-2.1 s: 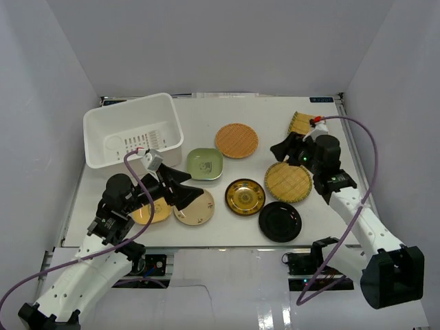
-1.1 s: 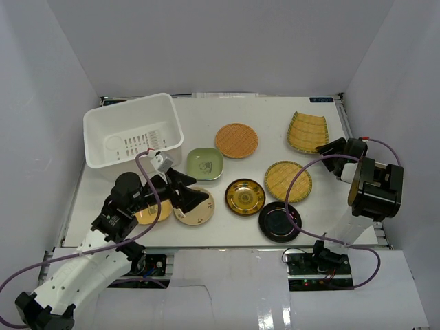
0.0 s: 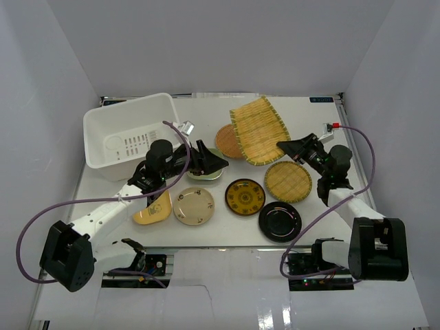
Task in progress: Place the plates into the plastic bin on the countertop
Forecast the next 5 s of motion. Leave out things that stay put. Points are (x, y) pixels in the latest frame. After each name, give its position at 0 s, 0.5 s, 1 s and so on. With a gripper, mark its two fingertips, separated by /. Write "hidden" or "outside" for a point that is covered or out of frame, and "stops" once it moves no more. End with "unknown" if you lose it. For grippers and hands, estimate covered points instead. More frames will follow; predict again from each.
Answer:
fan-shaped bamboo tray: (259, 131) (233, 150) (208, 136) (136, 130) (142, 145) stops
round orange woven plate: (236, 140) (236, 140) (236, 140) (236, 140) (236, 140) (236, 140) (239, 140) (246, 138) (248, 144) (244, 155) (231, 154)
robot's left gripper: (219, 162)/(228, 163) (224, 156)/(224, 156) (192, 126)/(193, 126) (126, 139)/(126, 139) (123, 151)/(132, 137) (120, 133)/(131, 117) (163, 142)/(175, 136) (205, 153)/(219, 153) (211, 150)/(225, 147) (222, 147)/(227, 146) (222, 145)/(222, 145)
robot's right gripper: (278, 142)/(278, 143) (254, 161)/(254, 161) (255, 164)/(263, 164) (258, 170)/(269, 170) (259, 173)/(272, 175) (255, 146)/(268, 150) (250, 145)/(255, 149) (269, 140)/(269, 141) (264, 157)/(264, 157) (263, 159)/(263, 159) (259, 160)/(261, 164)

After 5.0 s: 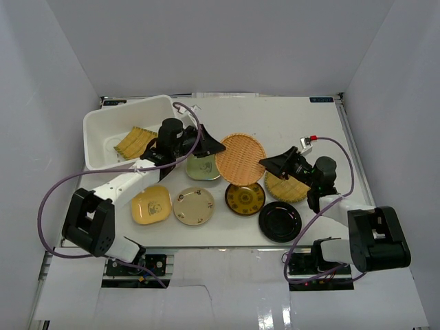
round orange woven plate: (241, 159) (153, 118) (140, 134) (140, 144) (138, 145) (136, 147) stops
round green-rimmed bamboo plate: (288, 181) (288, 181) (288, 181) (288, 181) (288, 179) (287, 176) (285, 172) (264, 170) (256, 171) (222, 153) (151, 135)
robot's left gripper: (224, 146)/(224, 146) (127, 117)/(127, 117) (122, 136)/(122, 136) (117, 143)/(126, 127) (118, 131)/(132, 116) (133, 141)/(147, 126) (204, 157)/(218, 156) (228, 166)/(240, 164) (239, 163)/(239, 162) (187, 121)/(188, 121) (125, 133)/(125, 133)
robot's right gripper: (260, 160)/(261, 164) (261, 166)/(267, 167) (267, 169)/(276, 170) (279, 169)/(291, 173) (302, 178)/(317, 189) (304, 186)/(307, 188) (306, 170)/(306, 170) (283, 167)/(283, 167) (278, 168)/(278, 168) (271, 168)/(276, 169) (251, 181)/(259, 179)

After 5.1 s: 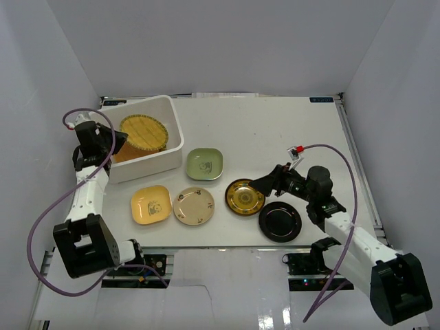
round green-rimmed bamboo plate: (144, 133) (148, 143) stops
yellow square plate: (151, 205) (151, 205) (151, 205) (152, 206) (167, 200) (204, 178) (237, 168) (240, 177) (241, 180) (242, 180) (245, 180)
robot's left gripper: (125, 135)/(125, 134) (119, 143)/(130, 127) (133, 141)/(149, 132) (149, 148)/(167, 145) (145, 142)/(162, 140) (160, 151)/(169, 150) (182, 179)/(192, 176) (182, 177)/(193, 171) (185, 169)/(193, 165) (186, 173)/(195, 169) (191, 172)/(191, 172)
robot's right gripper: (249, 182)/(258, 179) (214, 192)/(225, 187) (181, 195)/(190, 191) (165, 200)/(173, 195) (171, 191)/(171, 191) (226, 167)/(226, 167) (256, 160)/(256, 160) (257, 166)/(257, 166) (257, 171)/(257, 171) (258, 170)/(258, 170) (262, 169)/(262, 169)

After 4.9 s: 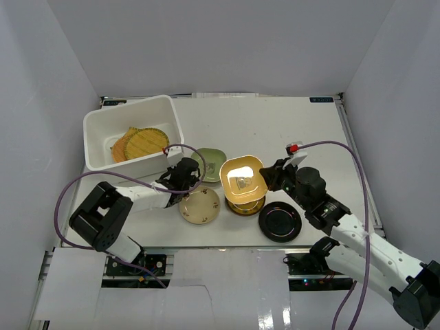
green square plate: (208, 165) (219, 155) (162, 103) (142, 138) (143, 144) stops
yellow square plate: (244, 179) (249, 180) (249, 179) (226, 173) (220, 173) (220, 172) (217, 168) (196, 152) (143, 130) (139, 139) (139, 140)
robot's left gripper: (190, 173)/(191, 172) (198, 157)/(198, 157) (137, 117)/(137, 117) (123, 149)/(123, 149) (129, 144)/(140, 134) (194, 168)/(205, 167) (198, 171)/(198, 171) (178, 143)/(178, 143) (119, 141)/(119, 141) (115, 151)/(126, 142) (111, 123)/(130, 111)
robot's right gripper: (261, 169)/(261, 169) (267, 170)/(267, 170) (265, 167)/(265, 167) (239, 161)/(239, 161) (234, 160)/(234, 160) (234, 160)/(234, 160) (234, 161)/(234, 161) (236, 162)/(253, 155) (240, 181)/(256, 174) (248, 190)/(261, 186) (264, 186)/(273, 185)

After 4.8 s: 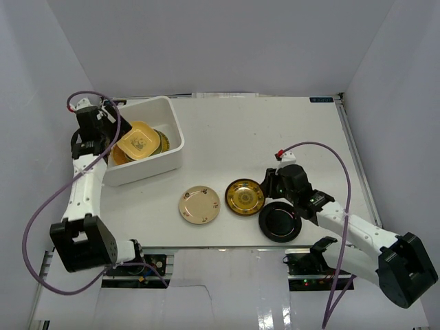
cream floral plate: (199, 205) (199, 205) (199, 205) (201, 203) (200, 200) (197, 151) (142, 132) (136, 136) stops
brown-rimmed gold patterned plate: (245, 197) (245, 197) (245, 197) (245, 196) (248, 193) (255, 170) (242, 176) (209, 173) (199, 170) (195, 168) (177, 149)
robot's left gripper: (110, 138)/(127, 123) (155, 162)/(171, 156) (169, 208)/(184, 199) (179, 210)/(188, 205) (183, 201)/(183, 201) (177, 157)/(177, 157) (123, 137)/(123, 137) (112, 151)/(122, 139) (129, 140)/(142, 132) (175, 169)/(182, 168) (169, 155)/(169, 155)
robot's right gripper: (261, 185)/(268, 184) (259, 189)/(267, 189) (257, 191)/(263, 191) (261, 190)/(262, 190) (265, 186)/(265, 186) (276, 165)/(276, 165) (261, 168)/(261, 168) (226, 164)/(226, 164) (211, 157)/(211, 157) (210, 156)/(210, 156) (219, 165)/(232, 159)

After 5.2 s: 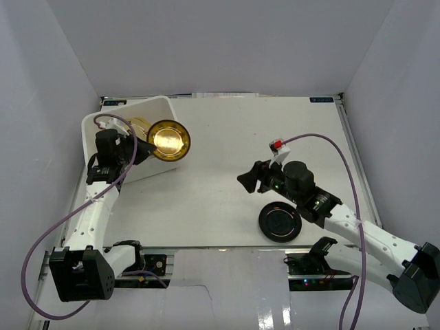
brown-rimmed gold patterned plate: (168, 140) (130, 128) (134, 136) (137, 139) stops
black round plate: (280, 221) (280, 221) (279, 221) (268, 209) (263, 203) (265, 202) (241, 154) (148, 107) (135, 132) (139, 139) (139, 139)
robot's left gripper: (153, 146)/(153, 146) (118, 137)/(121, 134) (114, 132)/(129, 116) (174, 154)/(188, 150) (220, 199)/(237, 199) (247, 194)/(249, 194) (235, 167)/(235, 167) (125, 117)/(125, 117) (116, 139)/(120, 135) (110, 135)/(123, 121) (165, 151)/(181, 153)
robot's right gripper: (238, 176)/(249, 172) (273, 212)/(275, 212) (271, 211)/(273, 211) (245, 188)/(245, 188) (266, 161)/(267, 161) (279, 168)/(280, 168) (284, 167)/(291, 168) (269, 174)/(276, 173) (265, 178)/(272, 177) (263, 178)/(273, 176) (274, 160)/(292, 158)

